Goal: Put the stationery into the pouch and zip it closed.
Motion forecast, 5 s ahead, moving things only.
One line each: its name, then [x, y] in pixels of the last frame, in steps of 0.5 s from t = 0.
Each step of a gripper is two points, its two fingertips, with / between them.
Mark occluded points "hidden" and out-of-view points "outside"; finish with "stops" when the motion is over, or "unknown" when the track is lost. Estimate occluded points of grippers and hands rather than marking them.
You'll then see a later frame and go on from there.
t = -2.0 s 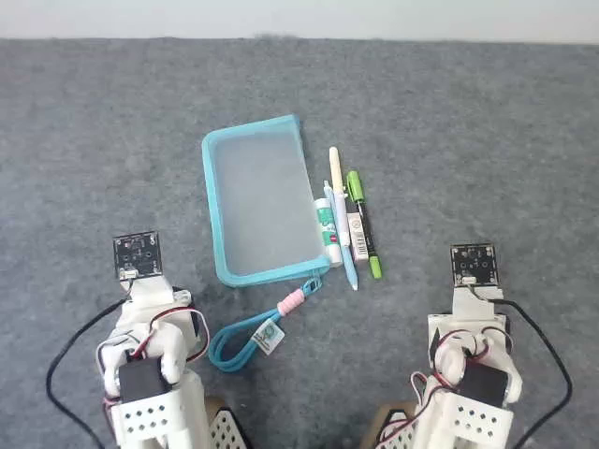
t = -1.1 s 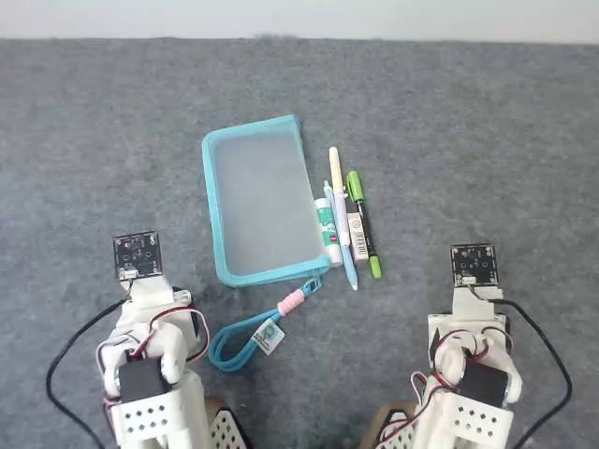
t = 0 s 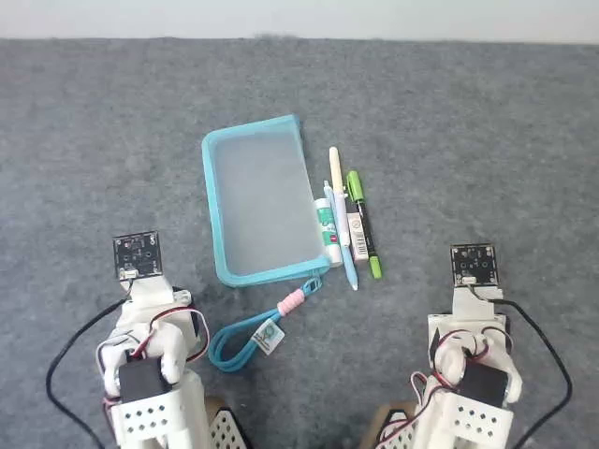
blue mesh zipper pouch: [265, 202] [265, 202] [265, 202] [265, 202] [265, 202] [265, 202] [265, 202] [265, 202] [269, 183] [268, 172] [275, 182]
green and white glue stick: [328, 232] [328, 232] [328, 232] [328, 232] [328, 232] [328, 232] [328, 232] [328, 232] [336, 216] [338, 213] hidden
cream and lilac pen: [340, 195] [340, 195] [340, 195] [340, 195] [340, 195] [340, 195] [340, 195] [340, 195] hidden [348, 184] [348, 184]
green and black marker: [364, 224] [364, 224] [364, 224] [364, 224] [364, 224] [364, 224] [364, 224] [364, 224] hidden [383, 220] hidden
left gripper: [159, 286]/[168, 285] [159, 286]/[168, 285] [159, 285]/[168, 284] [157, 281]/[167, 280] [157, 281]/[167, 280] [157, 281]/[167, 280] [157, 281]/[167, 280] [157, 281]/[167, 280] [157, 281]/[167, 280] [159, 258]/[167, 259] [151, 229]/[158, 230]
right gripper: [459, 311]/[468, 311] [459, 311]/[468, 311] [446, 265]/[501, 261] [433, 247]/[490, 237] [349, 270]/[393, 254] [292, 292]/[324, 275] [285, 304]/[307, 292] [292, 297]/[301, 291] [351, 230]/[361, 226] [351, 191]/[360, 187] [348, 198]/[357, 193]

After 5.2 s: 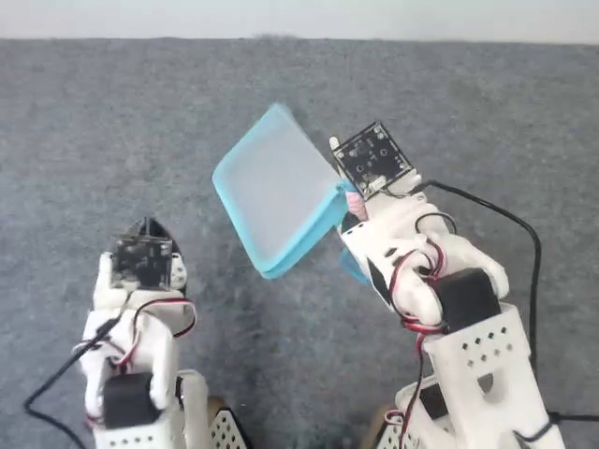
blue mesh zipper pouch: [280, 191] [262, 186] [245, 182] [227, 178] [248, 182] [264, 178] [223, 193] [215, 201] [220, 206] [220, 209] [215, 209]
left gripper: [145, 218]/[152, 218] [152, 212]/[178, 213] [158, 206]/[204, 208] [165, 200]/[230, 203] [183, 210]/[250, 223] [196, 213]/[265, 231] [198, 215]/[268, 234] [204, 217]/[272, 239] [210, 219]/[277, 245] [215, 221]/[279, 248] [216, 221]/[278, 250]
right gripper: [350, 211]/[359, 206] [330, 224]/[339, 218] [311, 237]/[319, 231] [291, 250]/[299, 243] [306, 279]/[314, 272] [317, 263]/[326, 257] [300, 295]/[308, 287] [296, 283]/[303, 275] [296, 256]/[304, 249] [294, 242]/[302, 235] [289, 245]/[298, 238]

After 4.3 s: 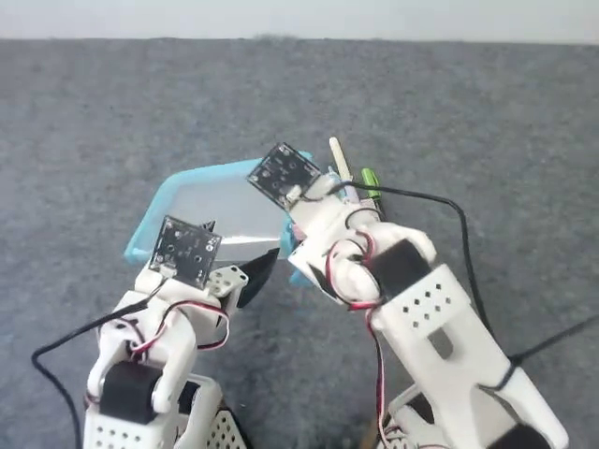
blue mesh zipper pouch: [223, 210] [217, 209] [211, 208] [200, 208] [195, 195] [198, 210] stops
left gripper: [214, 221]/[280, 248] [216, 221]/[279, 249] [217, 222]/[278, 251] [208, 218]/[268, 244] [207, 215]/[251, 232] [189, 211]/[202, 215] [125, 207]/[133, 208] [72, 201]/[80, 200] [23, 193]/[32, 191] [13, 192]/[22, 189] [15, 191]/[24, 188]
right gripper: [296, 240]/[304, 234] [291, 244]/[299, 237] [286, 248]/[295, 240] [287, 258]/[295, 251] [298, 252]/[306, 245] [318, 242]/[343, 219] [293, 279]/[315, 254] [271, 296]/[289, 273] [253, 307]/[268, 282] [248, 302]/[259, 286] [255, 285]/[262, 277]

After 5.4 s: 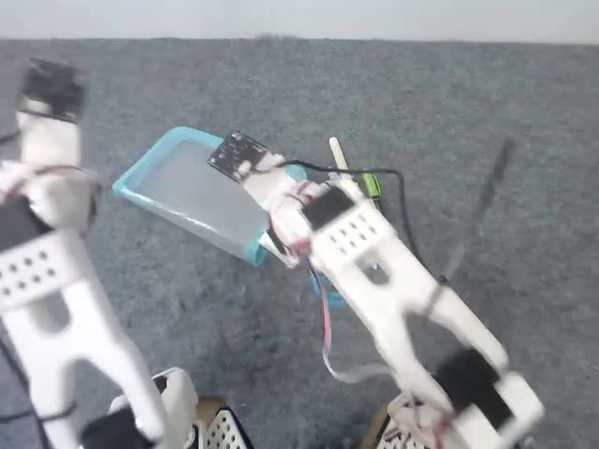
blue mesh zipper pouch: [213, 193] [223, 195] [220, 200] [217, 206] [216, 206] [215, 205] [211, 198] [203, 188] [228, 189] [250, 193] [260, 196]
left gripper: [71, 182]/[88, 181] [150, 241]/[176, 251] [161, 239]/[205, 253] [173, 236]/[233, 255] [183, 238]/[244, 264] [193, 238]/[252, 265] [197, 231]/[247, 251] [194, 224]/[233, 236] [175, 222]/[228, 231] [162, 213]/[222, 218] [211, 223]/[267, 243]
right gripper: [276, 241]/[285, 234] [279, 241]/[287, 234] [270, 249]/[279, 241] [262, 256]/[271, 249] [262, 256]/[271, 249] [262, 256]/[271, 248] [263, 256]/[271, 248] [265, 257]/[273, 250] [273, 260]/[282, 252] [282, 254]/[290, 246] [282, 237]/[294, 228]

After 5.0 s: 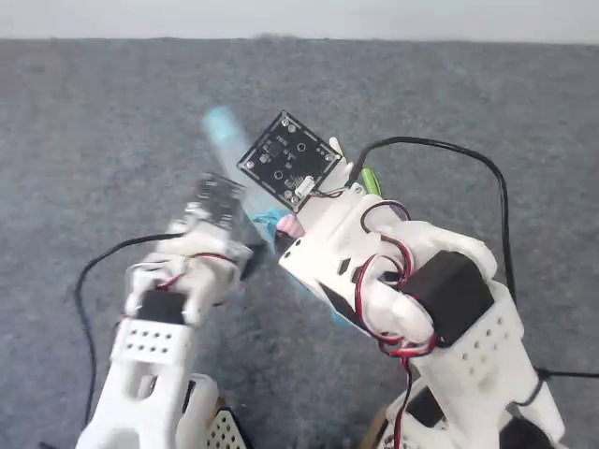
blue mesh zipper pouch: [260, 196] [229, 196] [227, 206] [225, 213] [225, 213] [223, 211] [214, 201] [238, 198] [284, 201] [330, 203] [333, 202]
cream and lilac pen: [348, 184] [348, 184] [348, 184] [348, 184] [348, 184] [348, 184] [348, 184] [358, 186] [375, 190] [392, 194] [394, 194]
green and black marker: [383, 220] [383, 220] [383, 220] [383, 220] [383, 220] [383, 220] [383, 220] [389, 220] [400, 220] [411, 221] [414, 221]
pink pencil lead case: hidden [372, 218] [372, 218] [372, 218] [372, 218] [372, 218] [372, 218] [375, 221] [380, 226] [385, 231] [387, 233]
left gripper: [211, 223]/[267, 243] [168, 211]/[231, 216] [163, 228]/[223, 242] [159, 241]/[216, 264] [171, 243]/[230, 281] [183, 241]/[247, 283] [182, 228]/[245, 267] [190, 228]/[242, 258] [205, 235]/[239, 254] [220, 242]/[236, 250] [224, 235]/[236, 240]
right gripper: [282, 237]/[294, 228] [271, 260]/[282, 252] [282, 276]/[292, 268] [291, 288]/[300, 280] [291, 286]/[300, 279] [292, 288]/[301, 280] [295, 295]/[304, 287] [291, 299]/[300, 291] [284, 301]/[291, 292] [277, 303]/[282, 293] [279, 305]/[284, 295]

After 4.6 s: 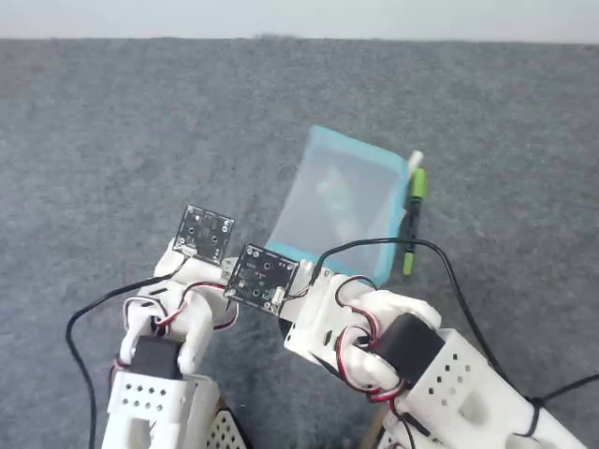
blue mesh zipper pouch: [339, 204] [331, 202] [324, 200] [311, 198] [275, 198] [249, 197] [238, 195] [233, 194] [232, 192] [232, 191] [228, 190]
cream and lilac pen: [395, 195] [393, 194] [392, 193] [390, 193] [390, 193] [390, 193] [390, 193] [389, 192] [386, 192] stops
green and black marker: [414, 221] [414, 221] [414, 221] [414, 221] [414, 221] [414, 221] [414, 221] [411, 222] [407, 224] [402, 226] [401, 227]
left gripper: [223, 243]/[236, 249] [225, 233]/[237, 237] [227, 223]/[237, 226] [221, 216]/[231, 219] [186, 225]/[196, 228] [168, 230]/[177, 232] [160, 230]/[169, 232] [156, 229]/[165, 231] stops
right gripper: [275, 303]/[280, 294] [280, 305]/[285, 296] [285, 307]/[290, 298] [292, 306]/[297, 297] [308, 290]/[315, 283] [310, 301]/[332, 277] [360, 264]/[390, 249] [388, 241]/[415, 234] [391, 238]/[413, 233] [394, 235]/[411, 232] [396, 234]/[409, 232]

